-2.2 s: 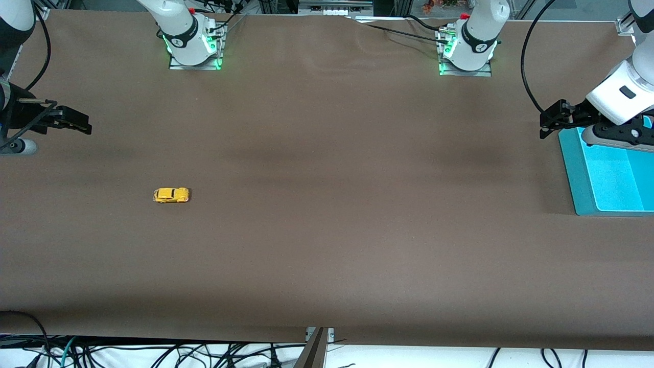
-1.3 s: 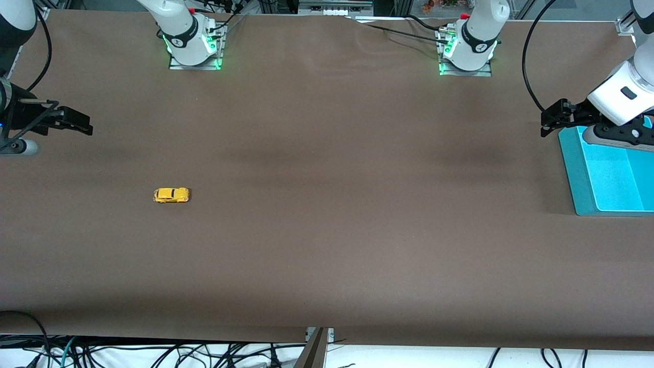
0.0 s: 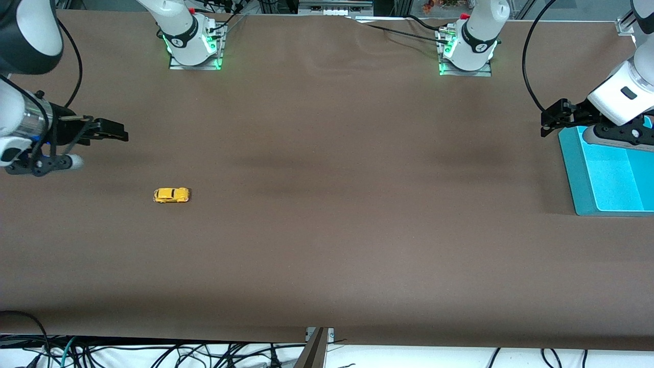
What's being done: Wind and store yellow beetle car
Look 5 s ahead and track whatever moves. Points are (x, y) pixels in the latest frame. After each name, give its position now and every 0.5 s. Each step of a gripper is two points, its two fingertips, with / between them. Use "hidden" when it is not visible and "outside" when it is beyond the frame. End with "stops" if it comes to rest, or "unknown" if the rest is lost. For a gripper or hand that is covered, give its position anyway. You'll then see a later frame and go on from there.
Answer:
yellow beetle toy car: (172, 195) (172, 195) (172, 195) (172, 195) (172, 195) (172, 196) (172, 196) (140, 197) (124, 198) (163, 198) (276, 201)
robot's right gripper: (91, 141)/(125, 137) (119, 171)/(144, 151) (144, 205)/(155, 176) (159, 209)/(164, 182) (164, 208)/(169, 182) (162, 207)/(165, 184) (163, 202)/(165, 191) (129, 202)/(130, 192) (113, 202)/(116, 192) (113, 210)/(118, 186) (112, 214)/(118, 188)

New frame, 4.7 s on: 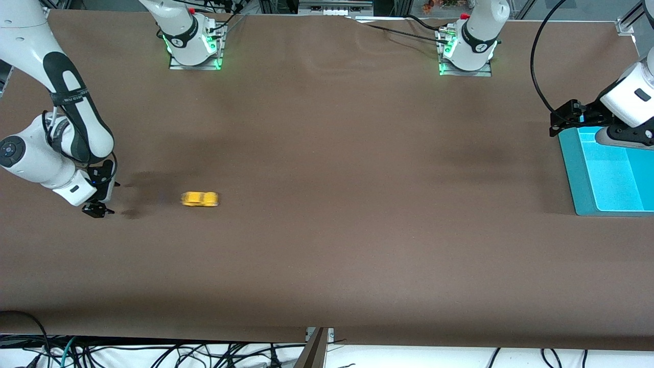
yellow beetle toy car: (200, 199) (342, 203) (455, 206) (536, 209) (545, 209) (553, 210) (558, 211) (558, 211) (560, 208) (576, 192) (607, 168)
robot's left gripper: (553, 133)/(595, 138) (553, 133)/(595, 138) (548, 137)/(589, 142) (549, 144)/(587, 152) (565, 164)/(595, 181) (559, 188)/(579, 213) (562, 198)/(575, 223) (556, 196)/(568, 219) (554, 205)/(559, 218) (573, 187)/(577, 201) (620, 156)/(622, 170)
robot's right gripper: (111, 212)/(116, 186) (108, 217)/(116, 190) (98, 221)/(116, 194) (102, 217)/(126, 195) (110, 209)/(137, 193) (114, 196)/(145, 188) (87, 173)/(122, 165) (30, 163)/(73, 160) (37, 156)/(78, 156) (45, 153)/(84, 154) (45, 154)/(84, 155)

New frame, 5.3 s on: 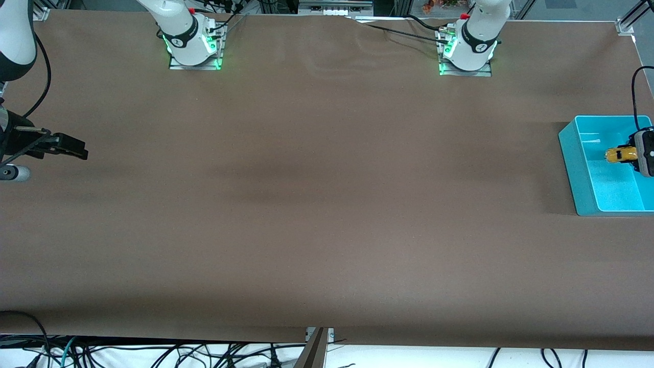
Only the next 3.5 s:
yellow beetle toy car: (624, 154) (617, 156) (609, 157) (601, 158) stops
robot's left gripper: (622, 148)/(624, 161) (602, 153)/(604, 165) (611, 153)/(613, 178) (630, 142)/(634, 170) (632, 131)/(641, 163) (595, 127)/(617, 160) (545, 108)/(579, 132) (546, 115)/(589, 126)

